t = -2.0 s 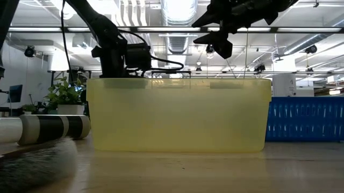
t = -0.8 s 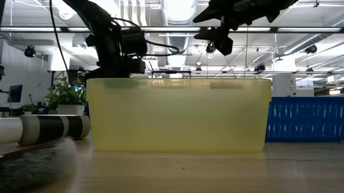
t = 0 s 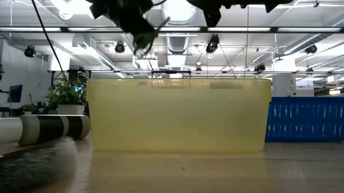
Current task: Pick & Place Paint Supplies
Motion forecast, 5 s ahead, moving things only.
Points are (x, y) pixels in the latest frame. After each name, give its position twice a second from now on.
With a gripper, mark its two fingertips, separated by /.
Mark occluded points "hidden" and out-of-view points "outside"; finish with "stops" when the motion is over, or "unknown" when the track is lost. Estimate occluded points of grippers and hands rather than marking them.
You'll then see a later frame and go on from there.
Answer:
green item with loops: (145, 40) (147, 1) hidden hidden hidden hidden (238, 10) (313, 47) hidden hidden hidden
robot's left gripper: (156, 33)/(154, 29) outside outside outside outside outside (149, 23)/(145, 13) (131, 52)/(128, 46) (131, 53)/(128, 46) (133, 51)/(130, 44) (174, 43)/(174, 37)
robot's right gripper: outside outside outside outside outside outside outside (295, 38)/(295, 38) outside outside outside

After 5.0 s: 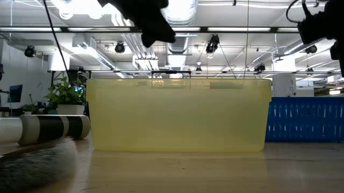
robot's left gripper: (174, 43)/(174, 37) (200, 76)/(203, 74) (207, 101)/(212, 99) (194, 66)/(197, 63) (139, 43)/(140, 41) (113, 22)/(113, 18) stops
robot's right gripper: outside (319, 38)/(319, 53) (308, 28)/(307, 45) (280, 7)/(273, 23) (243, 52)/(235, 57) (227, 96)/(221, 99) (221, 112)/(219, 114) (216, 115)/(214, 115) (218, 119)/(216, 119) (221, 126)/(219, 126) (221, 129)/(221, 129)

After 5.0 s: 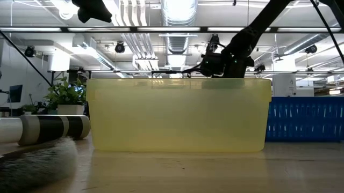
robot's left gripper: (111, 22)/(111, 17) (111, 21)/(111, 16) (115, 30)/(116, 26) (118, 30)/(119, 25) stops
robot's right gripper: (221, 129)/(221, 129) (226, 112)/(226, 112) (281, 65)/(281, 65) outside outside (339, 49)/(333, 62) outside outside outside outside outside

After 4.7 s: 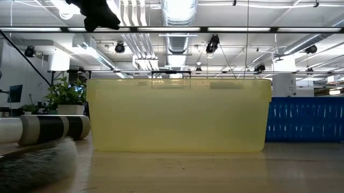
red paint bottle: hidden hidden hidden hidden hidden hidden hidden hidden hidden (328, 5) (257, 29)
robot's left gripper: (119, 29)/(120, 24) (118, 31)/(119, 25) (118, 30)/(119, 25) (119, 29)/(120, 23) (119, 28)/(120, 22) (119, 28)/(120, 22) (119, 28)/(120, 22) (119, 28)/(120, 22) (119, 27)/(119, 21) (119, 27)/(119, 21) (117, 38)/(116, 34)
robot's right gripper: outside outside outside outside outside outside outside outside outside outside/(305, 9) (228, 38)/(231, 45)

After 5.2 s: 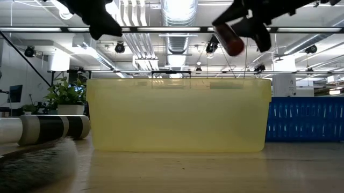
red paint bottle: (228, 39) hidden hidden hidden hidden hidden hidden (150, 0) (147, 0) stops
robot's left gripper: (122, 35)/(122, 30) (149, 9)/(148, 1) outside outside outside outside outside outside outside outside outside
robot's right gripper: (214, 26)/(217, 33) outside outside outside outside outside outside outside outside outside outside

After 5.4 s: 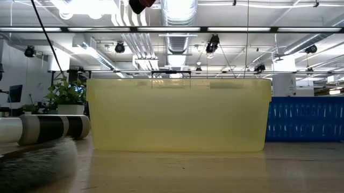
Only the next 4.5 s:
red paint bottle: (148, 0) (191, 13) (233, 25) (260, 44) (276, 67) (292, 91) (299, 102) (299, 105) stops
robot's left gripper: outside (145, 11)/outside (135, 9)/outside stops
robot's right gripper: outside outside (227, 3)/(226, 10) (270, 31)/(268, 38) (284, 52)/(283, 56) (290, 72)/(288, 75) (295, 84)/(293, 87) (294, 82)/(289, 86) (293, 76)/(286, 82) (296, 77)/(289, 83)

